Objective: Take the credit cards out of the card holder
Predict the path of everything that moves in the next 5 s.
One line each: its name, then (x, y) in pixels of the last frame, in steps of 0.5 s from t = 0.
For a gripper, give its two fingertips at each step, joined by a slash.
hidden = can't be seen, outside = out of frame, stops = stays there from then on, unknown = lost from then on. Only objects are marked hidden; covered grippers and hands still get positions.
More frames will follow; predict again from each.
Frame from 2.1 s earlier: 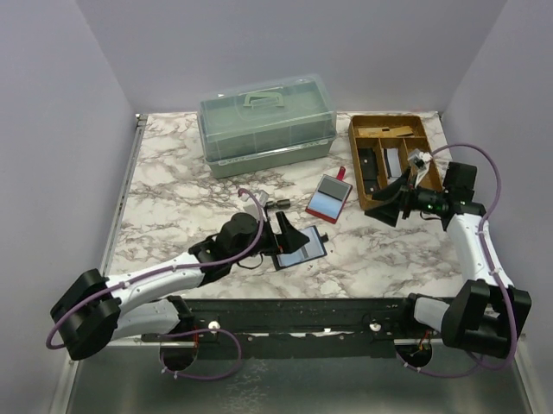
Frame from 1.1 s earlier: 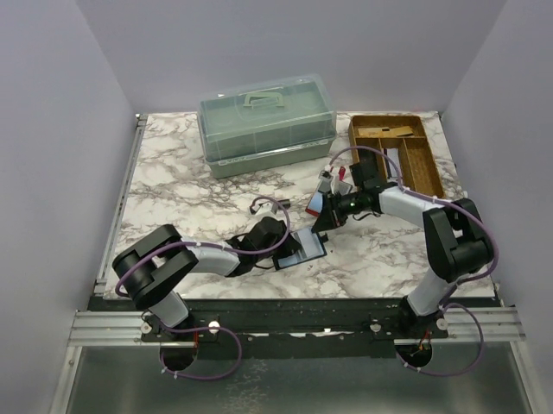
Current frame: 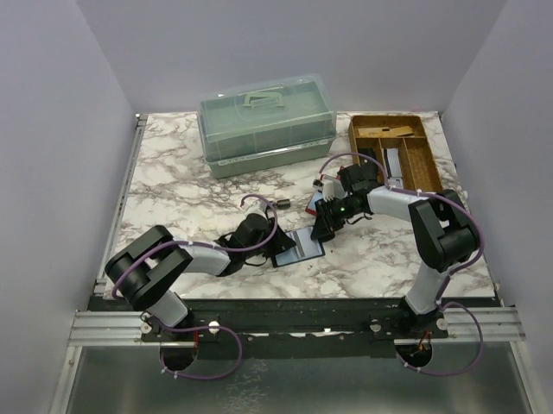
grey credit card with black stripe: (305, 244) (303, 245) (302, 246) (302, 247) (302, 247) (302, 247) (302, 247) (302, 248) (302, 248) (300, 248) (292, 251)
robot's left gripper: (290, 244)/(295, 243) (293, 245)/(297, 244) (293, 245)/(296, 243) (286, 247)/(290, 244) (289, 244)/(292, 243) (292, 245)/(292, 245) (290, 248)/(291, 247) (286, 247)/(289, 244) (291, 246)/(293, 244) (291, 246)/(291, 246) (284, 250)/(284, 250)
robot's right gripper: (311, 237)/(314, 236) (311, 240)/(311, 240) (308, 241)/(309, 240) (305, 241)/(307, 241) (307, 241)/(311, 241) (305, 244)/(307, 244) stops

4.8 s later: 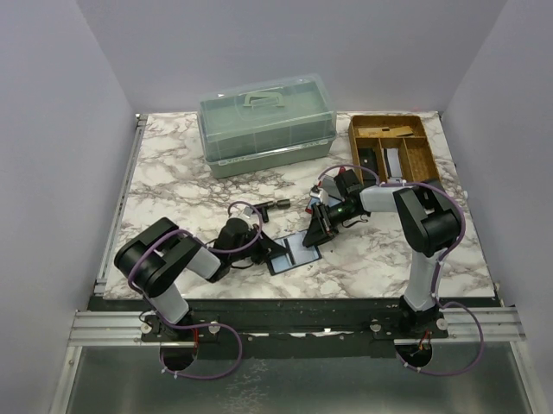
grey credit card with black stripe: (296, 250) (287, 252) (284, 253) (283, 254) (284, 253) (285, 252) (292, 248) (296, 245) (298, 241) (305, 225) (406, 158)
robot's left gripper: (286, 250)/(286, 250) (277, 251)/(277, 251) (273, 244)/(273, 244) (270, 249)/(274, 247) (272, 251)/(277, 248) (272, 250)/(274, 249) (279, 247)/(279, 247) (285, 248)/(285, 247) (269, 247)/(276, 243) (263, 243)/(279, 236) (260, 236)/(275, 230)
robot's right gripper: (304, 244)/(307, 245) (304, 244)/(307, 245) (304, 242)/(307, 241) (302, 244)/(304, 242) (299, 249)/(300, 249) (299, 250)/(300, 250) (295, 253)/(298, 253) (298, 252)/(298, 252) (299, 249)/(299, 249) (308, 232)/(308, 232) (409, 161)/(409, 161)

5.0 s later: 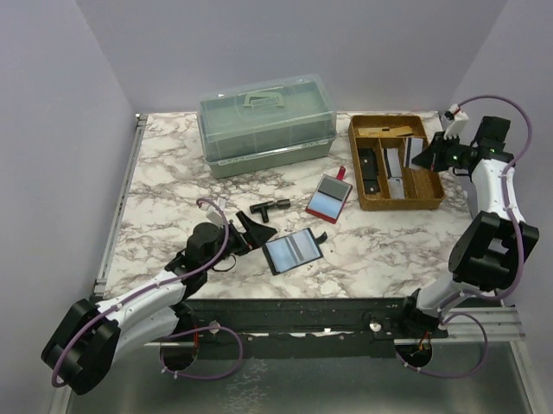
grey credit card with black stripe: (414, 153) (412, 162) (397, 163) stops
robot's left gripper: (260, 236)/(275, 230) (256, 238)/(271, 233) (256, 240)/(271, 235) (259, 235)/(273, 230) (262, 235)/(274, 228) (256, 231)/(272, 223) (201, 192)/(231, 186) (203, 207)/(231, 203) (206, 215)/(232, 212) (206, 220)/(231, 216) (206, 221)/(230, 217)
robot's right gripper: (411, 161)/(411, 161) (411, 170)/(411, 170) (399, 169)/(401, 169) (405, 163)/(416, 162) (386, 172)/(395, 169) (380, 183)/(397, 170) (404, 157)/(433, 148) (405, 157)/(433, 153) (404, 158)/(432, 158) (404, 161)/(432, 160) (403, 163)/(431, 161)

